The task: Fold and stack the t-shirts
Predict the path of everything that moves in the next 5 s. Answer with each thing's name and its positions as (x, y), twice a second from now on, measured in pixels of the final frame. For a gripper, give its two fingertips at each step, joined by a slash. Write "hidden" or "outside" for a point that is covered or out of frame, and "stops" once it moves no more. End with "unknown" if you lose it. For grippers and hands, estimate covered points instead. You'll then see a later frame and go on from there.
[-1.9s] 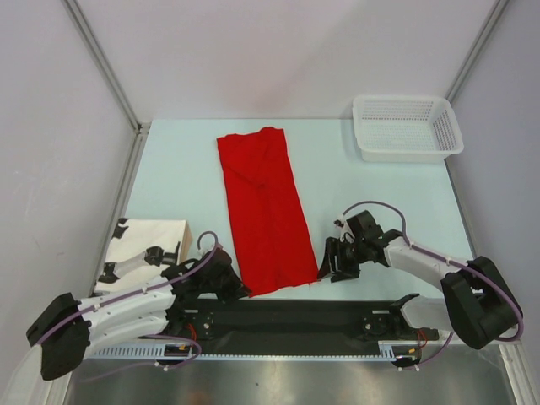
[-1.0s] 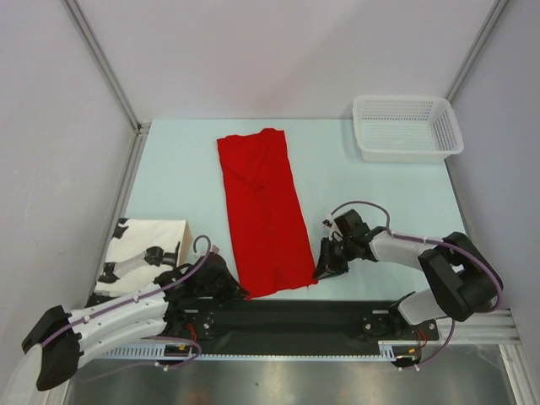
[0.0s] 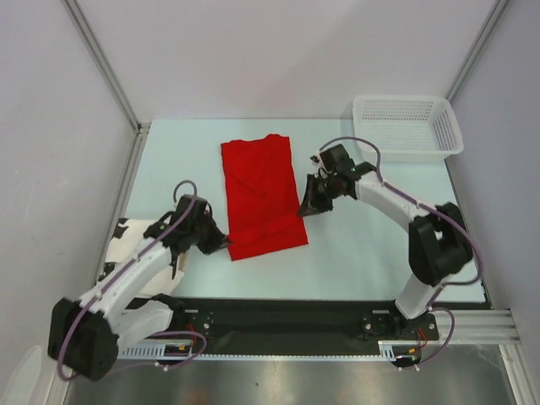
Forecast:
robot's left gripper: (230, 243)/(230, 243) (233, 212)/(233, 212) (233, 208)/(233, 208) (233, 209)/(233, 209) (220, 206)/(233, 198) (222, 210)/(235, 203) (254, 231)/(255, 230) (253, 234)/(254, 234) (251, 237)/(251, 237) (247, 238)/(247, 238) (239, 227)/(240, 226)
robot's right gripper: (299, 214)/(299, 214) (295, 196)/(295, 196) (296, 193)/(296, 193) (295, 194)/(295, 194) (292, 180)/(304, 183) (281, 207)/(297, 206) (280, 223)/(280, 223) (259, 233)/(259, 233) (273, 237)/(273, 237) (300, 237)/(300, 237) (307, 209)/(307, 209)

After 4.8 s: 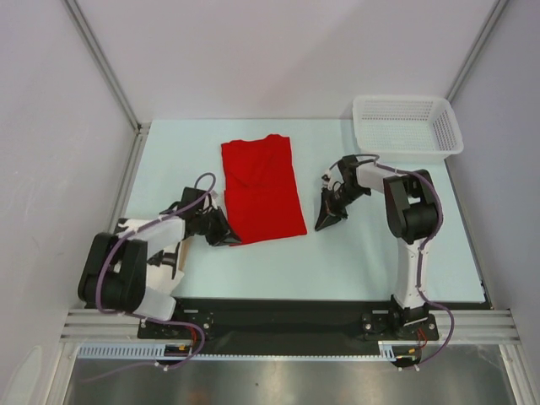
robot's left gripper: (240, 241)/(240, 240) (240, 207)/(240, 206) (235, 197)/(235, 197) (235, 194)/(236, 194) (215, 189)/(226, 183) (220, 248)/(233, 240) (226, 245)/(233, 239) (229, 241)/(235, 234) (228, 242)/(235, 235) (229, 244)/(235, 238) (231, 244)/(232, 242)
robot's right gripper: (316, 229)/(316, 229) (268, 186)/(268, 186) (265, 191)/(265, 191) (285, 180)/(285, 180) (305, 179)/(314, 186) (296, 238)/(309, 243) (298, 233)/(308, 238) (300, 228)/(308, 233) (298, 228)/(305, 233) stops

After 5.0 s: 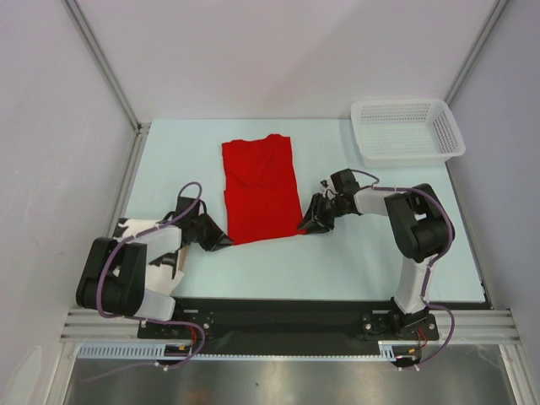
red t-shirt: (262, 190) (257, 202) (267, 220) (266, 203) (266, 194) (266, 191) (266, 187) (266, 181) stops
robot's left gripper: (231, 243)/(232, 242) (229, 255)/(229, 255) (231, 279)/(231, 279) (222, 208)/(222, 208) (230, 172)/(230, 172) (228, 169)/(228, 169) (229, 166)/(229, 166) (228, 160)/(228, 160) (228, 161)/(228, 161) (213, 151)/(220, 144) (239, 163)/(242, 161)
robot's right gripper: (298, 229)/(303, 232) (302, 239)/(302, 239) (313, 267)/(313, 267) (299, 191)/(299, 191) (295, 169)/(295, 169) (292, 164)/(292, 164) (290, 156)/(290, 156) (287, 150)/(287, 150) (284, 151)/(284, 151) (290, 132)/(296, 141) (266, 152)/(269, 154)

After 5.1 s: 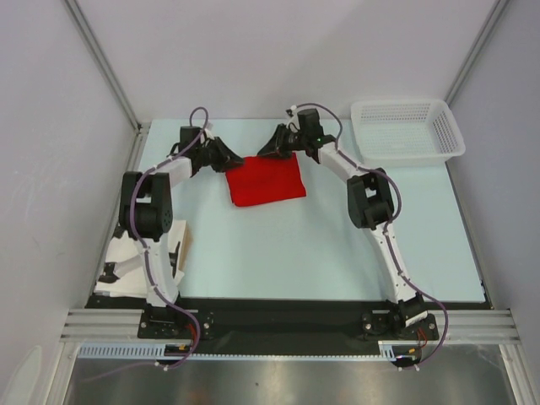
robot's left gripper: (243, 163)/(244, 162) (245, 163)/(246, 162) (245, 157)/(246, 155) (256, 196)/(256, 196) (254, 172)/(254, 172) (250, 207)/(250, 207) (251, 169)/(251, 169) (249, 187)/(249, 187) (250, 186)/(250, 186) (222, 159)/(237, 153) (220, 160)/(235, 156)
robot's right gripper: (260, 155)/(261, 156) (272, 156)/(272, 157) (280, 150)/(281, 150) (280, 151)/(281, 152) (281, 152)/(281, 152) (281, 152)/(281, 153) (283, 154)/(283, 154) (268, 166)/(269, 166) (301, 192)/(302, 193) (295, 180)/(301, 183) (295, 189)/(303, 192)

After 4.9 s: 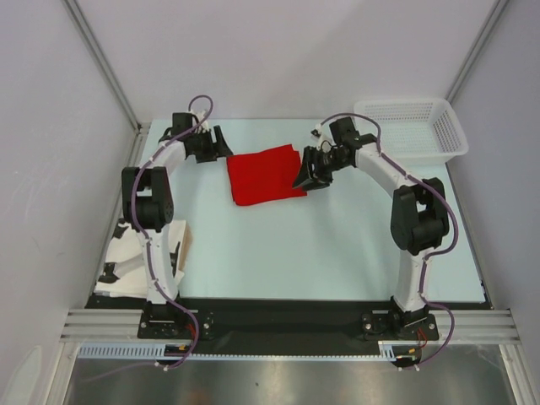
red t-shirt: (267, 175) (267, 175) (267, 175) (267, 175) (256, 183) (246, 190) (214, 200) (197, 210) (178, 204) (159, 208) (153, 199)
robot's left gripper: (218, 159)/(233, 155) (225, 163)/(237, 159) (229, 165)/(240, 161) (237, 165)/(237, 165) (228, 178)/(228, 178) (218, 176)/(218, 176) (201, 172)/(201, 172) (186, 184)/(186, 184) (166, 172)/(166, 172) (137, 183)/(137, 183) (136, 175)/(136, 175)
robot's right gripper: (294, 187)/(302, 190) (297, 192)/(305, 196) (297, 193)/(305, 196) (296, 193)/(304, 196) (294, 206)/(301, 208) (300, 222)/(307, 223) (305, 231)/(312, 232) (305, 237)/(312, 238) (305, 238)/(312, 238) stops

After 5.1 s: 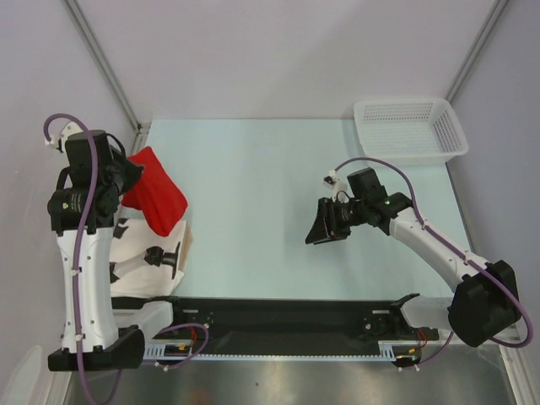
red t-shirt: (154, 192) (163, 220) (151, 208) (154, 219) (157, 230) (158, 235) (157, 241) (156, 244) (156, 239) (190, 208) (267, 186)
robot's left gripper: (135, 167)/(135, 167) (141, 193)/(141, 193) (129, 183)/(129, 183) (136, 200)/(136, 200) (134, 208)/(134, 208) (129, 215)/(129, 215) (126, 231)/(126, 231) (128, 247)/(128, 247) (128, 250)/(128, 250) (189, 181)/(189, 181) (258, 176)/(258, 176)
robot's right gripper: (306, 241)/(313, 241) (306, 241)/(313, 242) (306, 244)/(313, 244) (306, 245)/(313, 245) (306, 245)/(313, 245) (306, 247)/(313, 247) (300, 251)/(307, 251) (278, 248)/(286, 248) (281, 252)/(289, 252) (295, 235)/(305, 236) (330, 210)/(340, 213)

